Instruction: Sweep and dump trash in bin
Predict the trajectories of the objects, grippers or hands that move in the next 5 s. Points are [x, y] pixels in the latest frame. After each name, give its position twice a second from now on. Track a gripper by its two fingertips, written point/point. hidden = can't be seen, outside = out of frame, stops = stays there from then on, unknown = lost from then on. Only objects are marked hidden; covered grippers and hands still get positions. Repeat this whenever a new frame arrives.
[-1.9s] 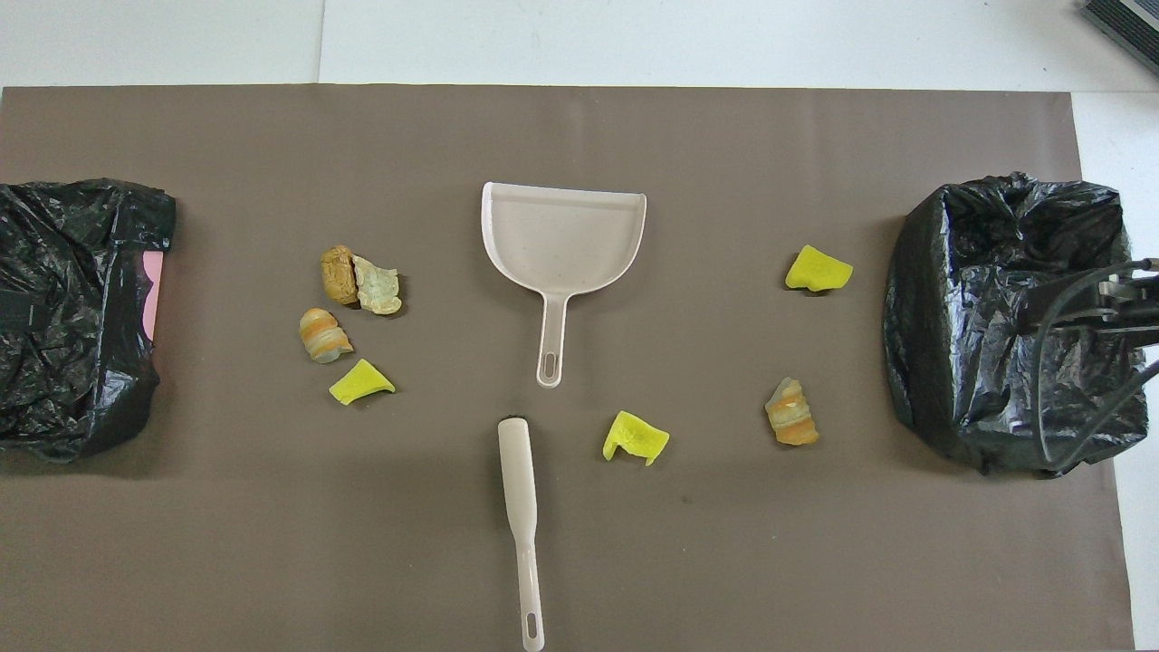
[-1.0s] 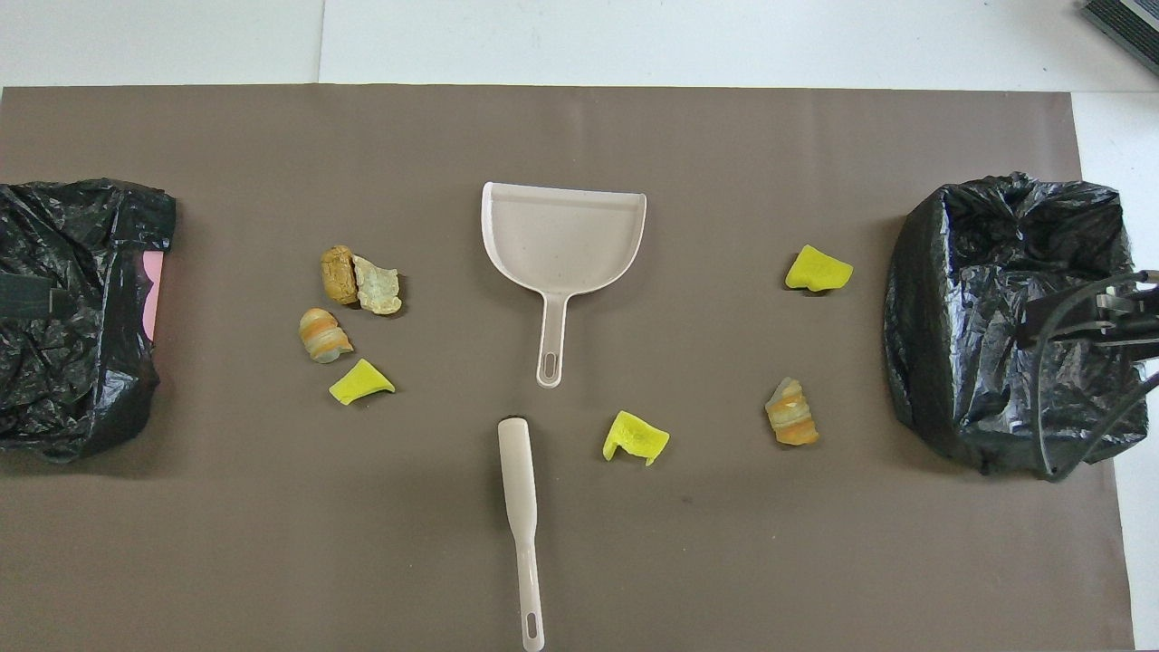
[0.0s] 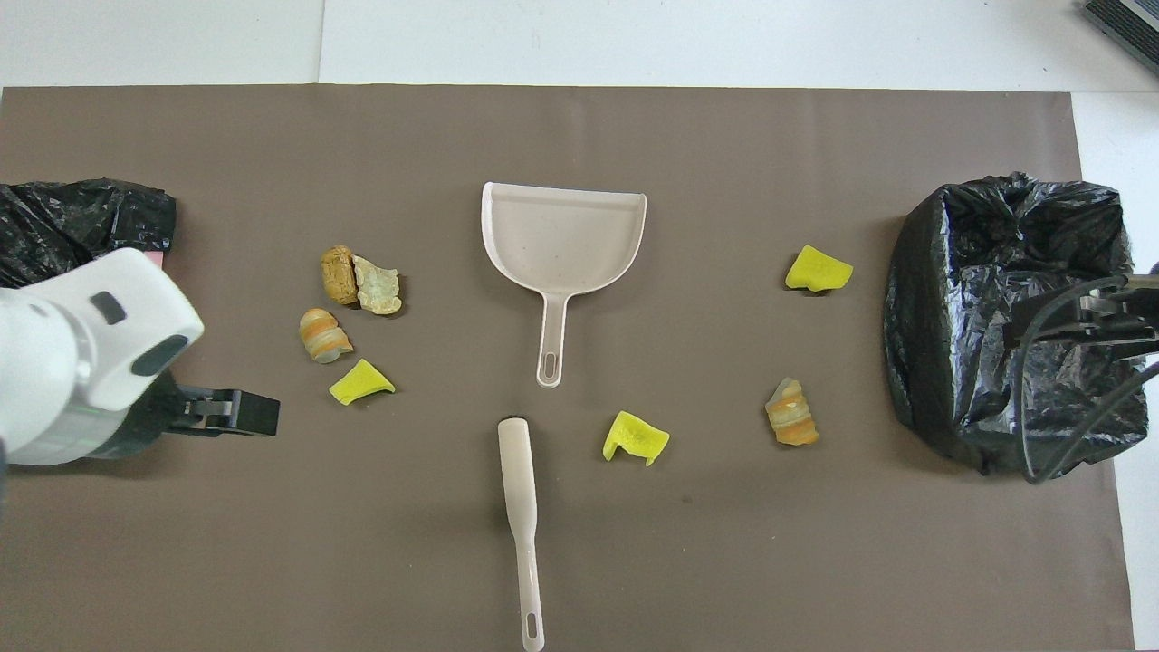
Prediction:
beige dustpan: [561, 257] [561, 257] [561, 257] [561, 257] [561, 257] [561, 257] [561, 257] [563, 256] [558, 250] [559, 253] [569, 309]
beige hand brush: [522, 527] [522, 527] [522, 527] [522, 527] [514, 527] [484, 525] [370, 500] [248, 417] [166, 341] [228, 344] [279, 339]
robot's left gripper: [268, 422]/[167, 418] [429, 451]/[344, 447] [541, 532]/[469, 526] [565, 568]/[496, 562] [533, 575]/[505, 573] [488, 568]/[468, 565] [375, 551]/[353, 548] [260, 480]/[238, 483] [174, 394]/[152, 397] [230, 388]/[210, 390] [301, 386]/[282, 389]
robot's right gripper: [1125, 340]/[1018, 331] [1080, 319]/[978, 314] [965, 289]/[873, 288] [797, 276]/[715, 270] [668, 287]/[596, 276] [589, 305]/[522, 297] [585, 313]/[524, 307] [568, 326]/[546, 324] [576, 317]/[553, 319] [631, 291]/[612, 305] [650, 310]/[642, 331]

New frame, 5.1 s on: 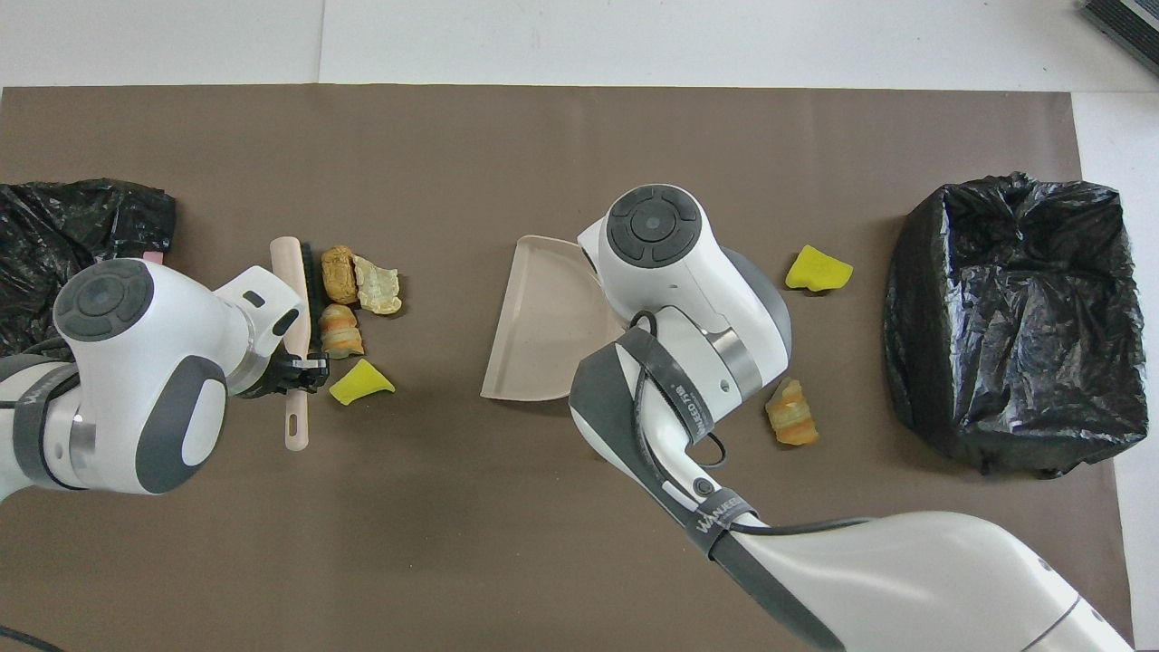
beige dustpan: [572, 330] [572, 363] [568, 368] [563, 371] stops
beige hand brush: [293, 337] [292, 322] [292, 309] [332, 313] [407, 348] [446, 393] [325, 415] [272, 433] [316, 420] [392, 432] [473, 447]
brown bread nugget: [339, 273] [339, 273] [339, 273] [371, 278] [449, 307] [510, 335] [509, 337] [509, 337] [509, 337] [534, 345] [561, 354]
pale bread piece: [377, 286] [379, 284] [379, 284] [405, 297] [474, 331] [531, 361] [531, 362] [531, 362] [531, 362] [553, 373] [578, 386]
striped bread roll piece: [339, 331] [339, 330] [339, 330] [353, 331] hidden hidden [360, 346] [361, 346] [362, 346] [435, 350] [518, 354]
yellow sponge strip: [360, 380] [360, 380] [360, 380] [360, 381] [360, 386] hidden [360, 386] [361, 386] [367, 386] [437, 394] [515, 403]
robot's left gripper: [311, 382]/[292, 385] [308, 367]/[289, 369] [292, 352]/[273, 352] [340, 357]/[322, 355] [418, 393]/[400, 390] [472, 437]/[453, 435] [340, 463]/[318, 466] [282, 477]/[261, 482] [329, 463]/[310, 466] [406, 463]/[387, 464] [479, 488]/[460, 487]
robot's right gripper: [653, 320]/[649, 342] [658, 348]/[658, 370] [652, 348]/[653, 371] stops

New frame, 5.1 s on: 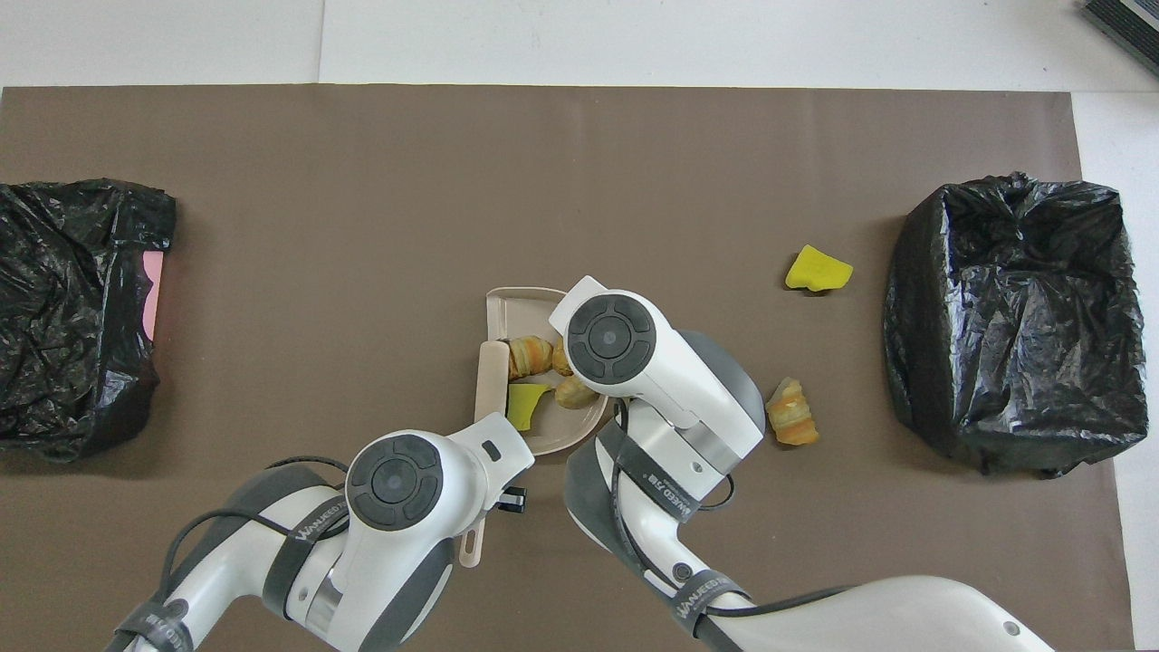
beige dustpan: [560, 371] [560, 371] [596, 357] [666, 337] [770, 320] [889, 313] [997, 309] [1092, 299] [1117, 294] [1125, 293] [1147, 302]
beige hand brush: [484, 449] [495, 447] [458, 443] [480, 478] [532, 517] [548, 520] [551, 524] stops
brown bread nugget: [565, 355] [569, 353] [608, 336] [678, 312] [778, 293] [893, 284] [1006, 281] [1114, 272] [1120, 269] [1065, 272] [1030, 294]
pale bread piece: [581, 388] [585, 386] [622, 373] [695, 351] [802, 332] [922, 325] [1031, 324] [1130, 319] [1128, 318] [1055, 310] [983, 308]
striped bread roll piece: [529, 355] [536, 355] [562, 339] [626, 320] [723, 306] [836, 298] [943, 293] [1045, 281] [1052, 278] [1005, 276] [1003, 279]
yellow sponge strip: [525, 404] [539, 402] [573, 389] [643, 372] [747, 356] [866, 350] [974, 346] [1071, 335] [1073, 330] [1020, 334] [1009, 354]
robot's left gripper: [491, 493]/[472, 491] [505, 492]/[486, 490] [463, 462]/[443, 463] [497, 533]/[476, 535] [568, 569]/[549, 571] [571, 562]/[552, 565] [571, 571]/[551, 573] [586, 560]/[531, 566] [536, 470]/[467, 480] [423, 402]/[355, 414] [300, 371]/[228, 381]
robot's right gripper: [645, 349]/[647, 371] [648, 348]/[649, 370] [674, 338]/[675, 361] [767, 309]/[771, 333] [878, 282]/[885, 307] [1003, 270]/[1013, 295] [1130, 273]/[1138, 300] outside outside outside outside

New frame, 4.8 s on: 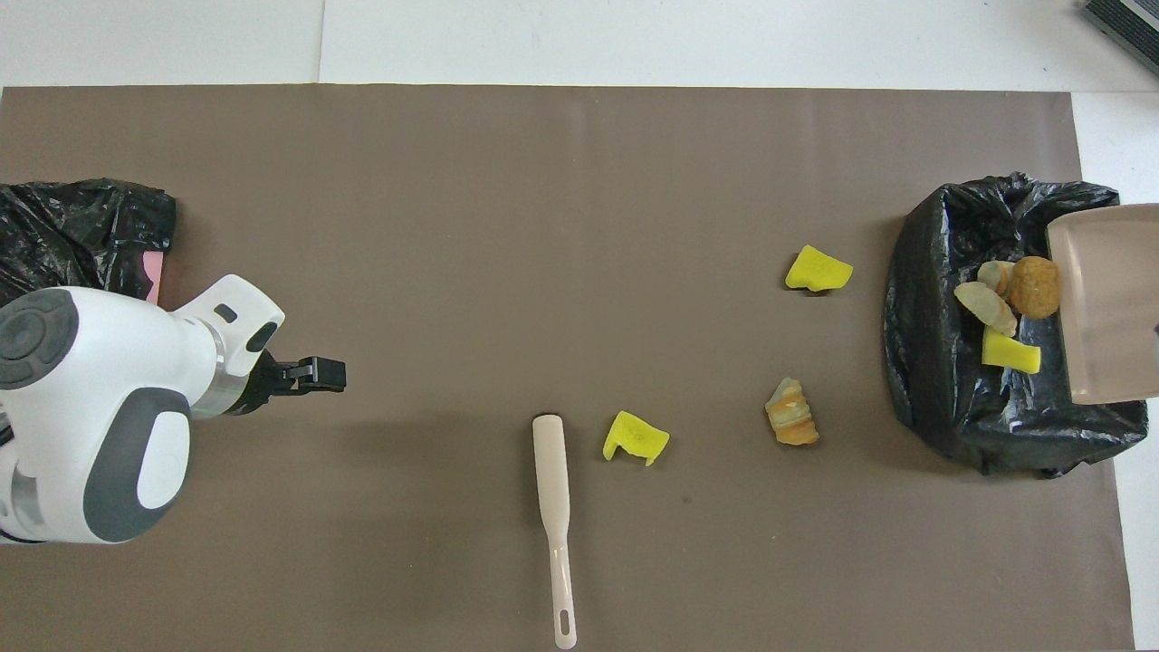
beige dustpan: [1141, 297] [1157, 311] [1155, 299] [1064, 278] [945, 262] [835, 245] [727, 249] [642, 264] [584, 257] [569, 252] [569, 252]
robot's left gripper: [339, 380]/[270, 392] [214, 342]/[135, 352] [129, 321]/[35, 331] [131, 299]/[28, 303] [94, 287]/outside [89, 290]/outside [90, 296]/outside stops
robot's right gripper: outside outside outside outside [1077, 272]/[1071, 298] [948, 286]/[933, 308] [790, 323]/[768, 335] [667, 344]/[644, 349] [583, 332]/[561, 331] [594, 320]/[542, 316] [607, 356]/[539, 354]

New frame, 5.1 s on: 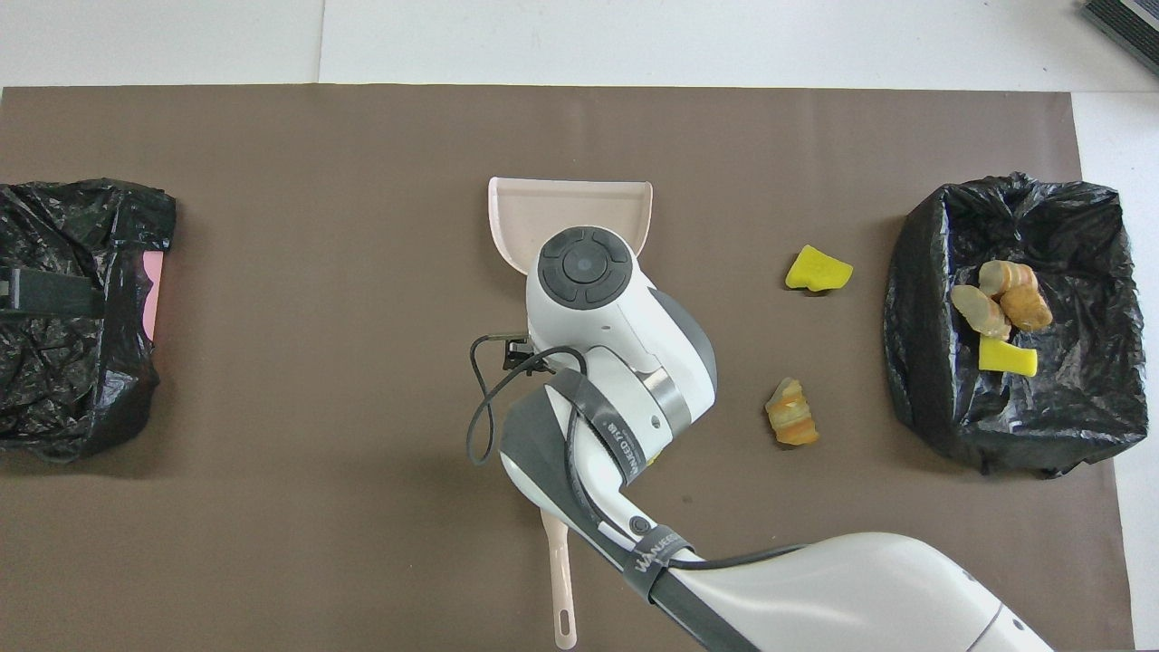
beige hand brush: [556, 525] [556, 525] [556, 525] [556, 525] [561, 517] [630, 507] [755, 465] [806, 388] [862, 331] [871, 325] [826, 352]
yellow sponge wedge: [819, 270] [819, 270] [819, 270] [819, 270] [819, 270] [819, 270] [819, 270] [819, 270] [819, 270] [813, 274] [761, 309]
robot's left gripper: [90, 303]/outside [83, 302]/outside [84, 303]/outside [91, 317]/outside [93, 313]/outside [152, 278]/[53, 283] [333, 230]/[246, 235] [513, 266]/[439, 270] [593, 321]/[524, 318] [603, 335]/[538, 331] [574, 336]/[552, 333]
robot's right gripper: [604, 365]/[535, 364] [591, 466]/[520, 471] [605, 551]/[537, 559] [592, 584]/[544, 589] [571, 572]/[551, 574] [642, 567]/[621, 566] [765, 516]/[743, 513] [829, 433]/[808, 433] [898, 372]/[877, 375] [905, 367]/[885, 371] [869, 384]/[853, 394]

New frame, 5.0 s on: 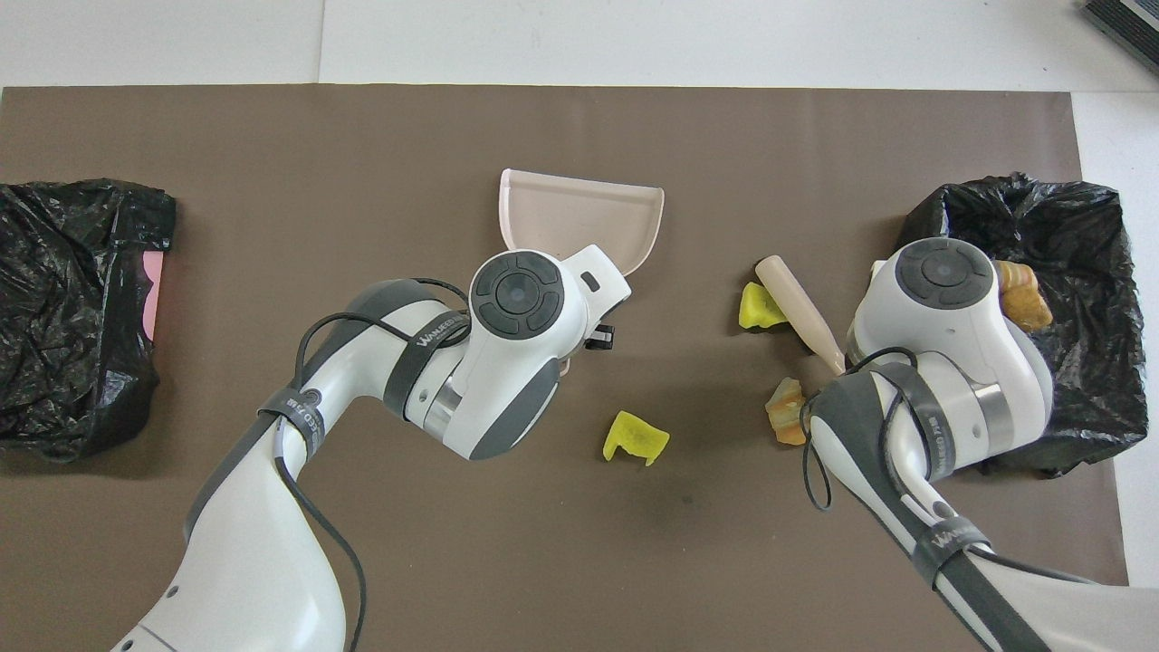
beige dustpan: [576, 248] [534, 227] [466, 286] [470, 381] [495, 424] [498, 431] [498, 431] [498, 431] [496, 427] [489, 424] [455, 386]
beige hand brush: [828, 351] [766, 383] [740, 393] [819, 380] [881, 408] [874, 458] [799, 460] [706, 449] [583, 451] [550, 453] [612, 438]
notched yellow sponge scrap: [636, 436] [636, 436] [636, 436] [636, 436] [636, 436] [636, 436] [636, 436] [629, 445] [551, 460] [511, 463] [489, 426]
yellow sponge wedge: [762, 308] [695, 370] [658, 401] [656, 400] [656, 400] [656, 400] [656, 400] [636, 404] [518, 435] [478, 435] [440, 400]
striped croissant piece: [790, 413] [790, 413] [790, 413] [790, 413] [790, 413] [789, 413] [759, 410] [679, 397] [545, 400] [495, 395] [451, 357]
robot's left gripper: [575, 336]/[553, 333] [488, 312]/[468, 300] [354, 339]/[343, 316] [345, 413]/[341, 388] [376, 452]/[374, 427] [382, 461]/[380, 436] [383, 462]/[380, 437] [383, 462]/[380, 438] [382, 462]/[379, 438] [380, 461]/[376, 437] [341, 442]/[333, 418]
robot's right gripper: [869, 384]/[853, 394] [825, 412]/[814, 426] [803, 419]/[794, 434] [875, 423]/[860, 434] [929, 466]/[910, 471] [905, 518]/[886, 521] [818, 526]/[799, 525] [718, 512]/[699, 511] [593, 516]/[574, 516] [567, 519]/[547, 522] [635, 514]/[614, 517]

